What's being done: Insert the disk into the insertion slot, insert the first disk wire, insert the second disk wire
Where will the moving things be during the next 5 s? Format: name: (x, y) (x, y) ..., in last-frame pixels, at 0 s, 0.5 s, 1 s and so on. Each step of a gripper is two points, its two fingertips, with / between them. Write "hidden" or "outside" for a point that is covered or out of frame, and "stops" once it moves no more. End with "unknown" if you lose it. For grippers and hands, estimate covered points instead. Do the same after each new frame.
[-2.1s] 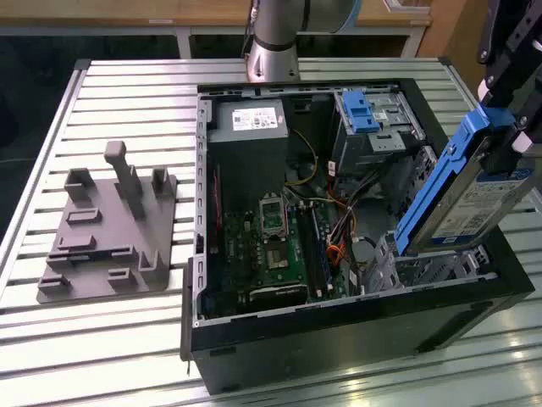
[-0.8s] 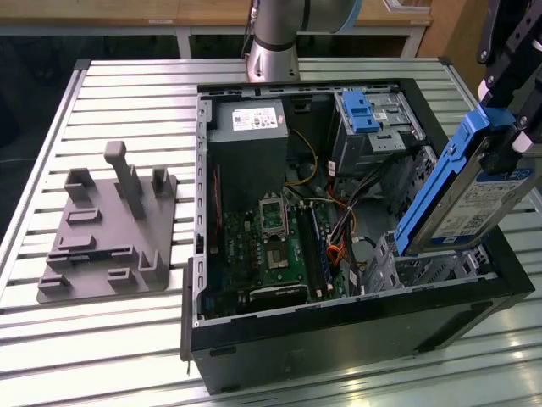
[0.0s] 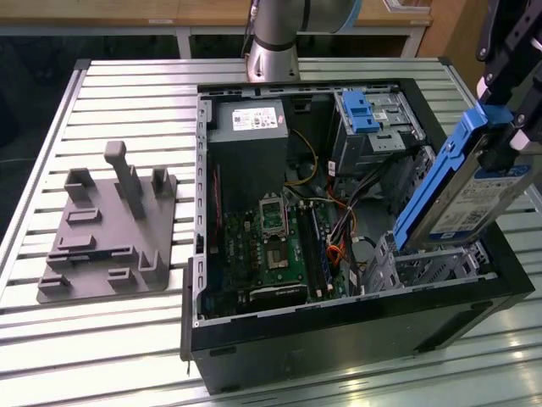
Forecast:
hard disk in blue caddy: (473, 185) (469, 178) (468, 177) (469, 177) (469, 177) (471, 177) (472, 177) (475, 177) (477, 178) (480, 178) (483, 178)
gripper: (469, 121)/(485, 141) (466, 116)/(482, 137) (465, 115)/(481, 136) (465, 115)/(481, 136) (466, 116)/(482, 137) (468, 116)/(484, 137) (469, 116)/(485, 137) (469, 116)/(485, 137) (474, 116)/(490, 136) (479, 115)/(495, 136) (481, 115)/(497, 136)

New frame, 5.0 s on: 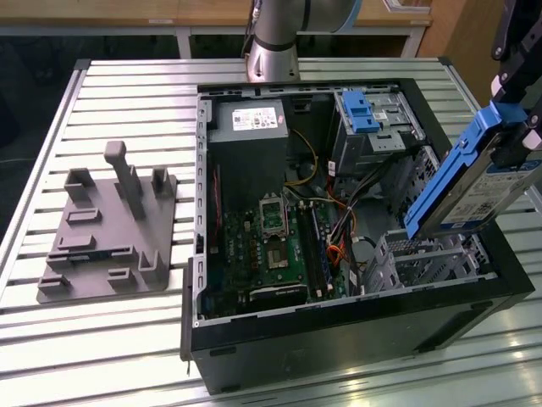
hard disk in blue caddy: (483, 178) (483, 178) (480, 177) (475, 176) (471, 178) (469, 180) (468, 180) stops
gripper: (481, 115)/(497, 136) (481, 115)/(497, 136) (478, 116)/(494, 136) (471, 116)/(486, 136) (467, 119)/(483, 139) (466, 121)/(481, 141) (465, 122)/(480, 142) (465, 123)/(480, 142) (465, 122)/(480, 142) (462, 123)/(477, 142) (461, 125)/(476, 144)

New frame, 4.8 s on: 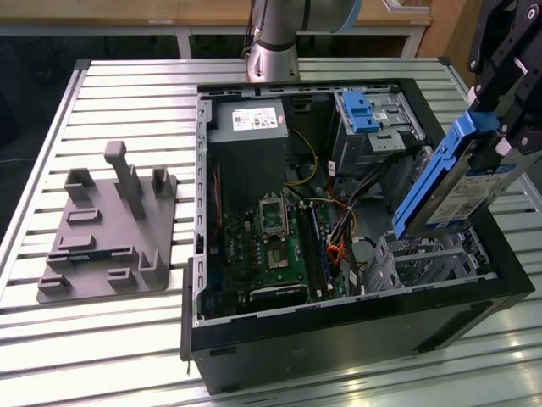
hard disk in blue caddy: (465, 181) (464, 182) (462, 184) (461, 186) (459, 188) (458, 189) (458, 190) (458, 191) stops
gripper: (461, 124)/(476, 144) (460, 127)/(475, 146) (459, 129)/(474, 148) (458, 131)/(473, 150) (457, 133)/(472, 153) (456, 135)/(471, 154) (456, 136)/(471, 155) stops

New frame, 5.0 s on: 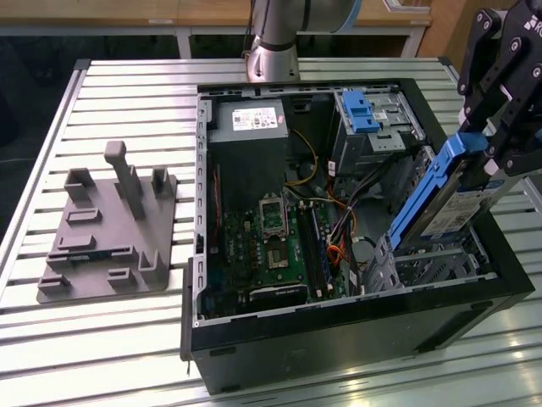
hard disk in blue caddy: (457, 194) (456, 196) (455, 197) (454, 199) (453, 201) (451, 203) (450, 206) (448, 209) (446, 213) (443, 218) (433, 235)
gripper: (455, 140)/(469, 159) (454, 142)/(468, 161) (453, 144)/(467, 163) (452, 145)/(466, 164) (451, 147)/(465, 166) (450, 150)/(464, 168) (449, 152)/(462, 171) (447, 156)/(460, 174) (444, 160)/(458, 179) (442, 165)/(456, 183) (438, 160)/(460, 191)

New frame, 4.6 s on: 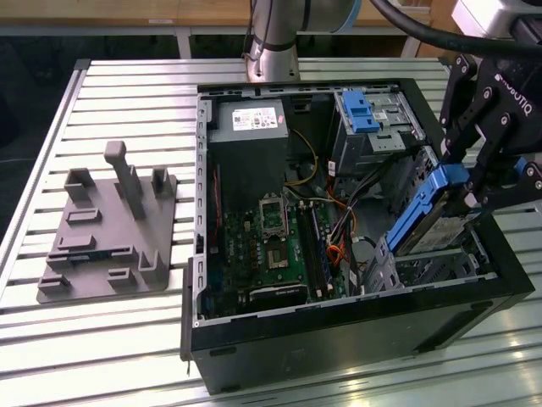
hard disk in blue caddy: (443, 219) (430, 239) (417, 260) (412, 268) stops
gripper: (441, 163)/(457, 186) (438, 160)/(460, 191) (438, 160)/(460, 191) (438, 160)/(460, 191) (438, 160)/(460, 191) (438, 161)/(461, 192) (437, 160)/(459, 190) (433, 152)/(456, 180) (440, 151)/(463, 179) (452, 158)/(477, 184) (463, 162)/(490, 187)

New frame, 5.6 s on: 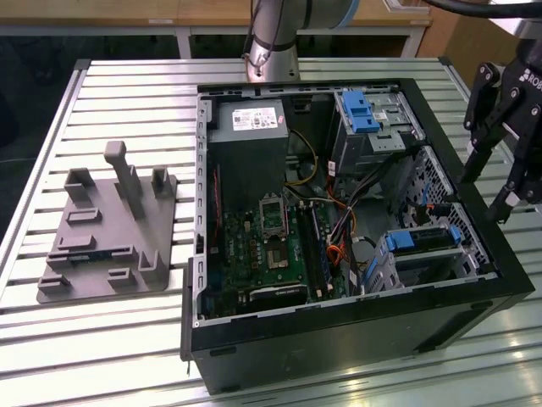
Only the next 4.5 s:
gripper: (470, 160)/(496, 183) (462, 158)/(487, 181) (455, 159)/(478, 181) (449, 160)/(471, 182) (444, 163)/(461, 180) (444, 170)/(453, 179) (445, 171)/(453, 180) (444, 175)/(452, 184) (444, 179)/(452, 188) (444, 181)/(452, 190)

